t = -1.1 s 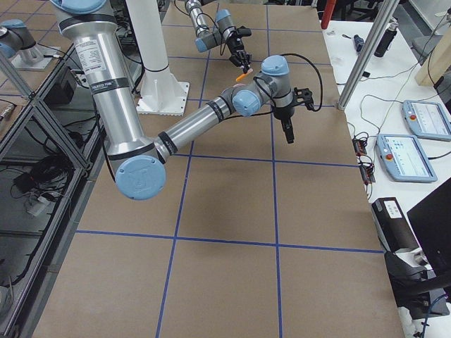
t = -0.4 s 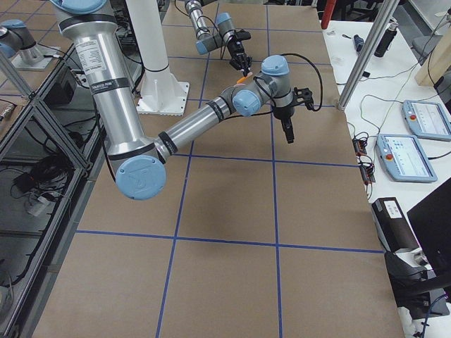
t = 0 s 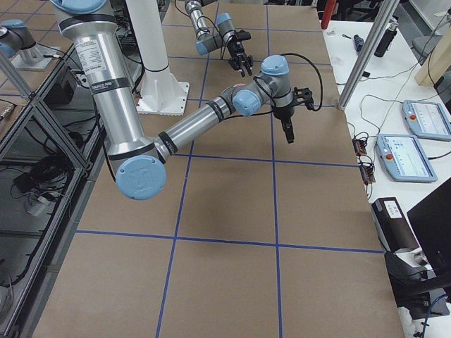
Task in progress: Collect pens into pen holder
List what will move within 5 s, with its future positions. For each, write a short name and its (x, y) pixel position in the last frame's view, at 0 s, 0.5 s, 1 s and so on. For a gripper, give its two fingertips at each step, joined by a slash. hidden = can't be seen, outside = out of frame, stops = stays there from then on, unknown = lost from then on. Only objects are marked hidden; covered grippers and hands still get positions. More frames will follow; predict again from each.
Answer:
robot's left gripper: (250, 76)/(246, 77) (254, 74)/(244, 76) (267, 64)/(256, 69) (279, 39)/(271, 44) (279, 12)/(272, 18) (268, 2)/(264, 8) outside/(260, 5) outside/(254, 4) stops
robot's right gripper: (286, 126)/(291, 142) (287, 127)/(292, 143) (285, 149)/(292, 167) (274, 187)/(283, 209) (252, 216)/(258, 240) (244, 219)/(245, 244) (242, 222)/(243, 247) (245, 219)/(247, 243) stops

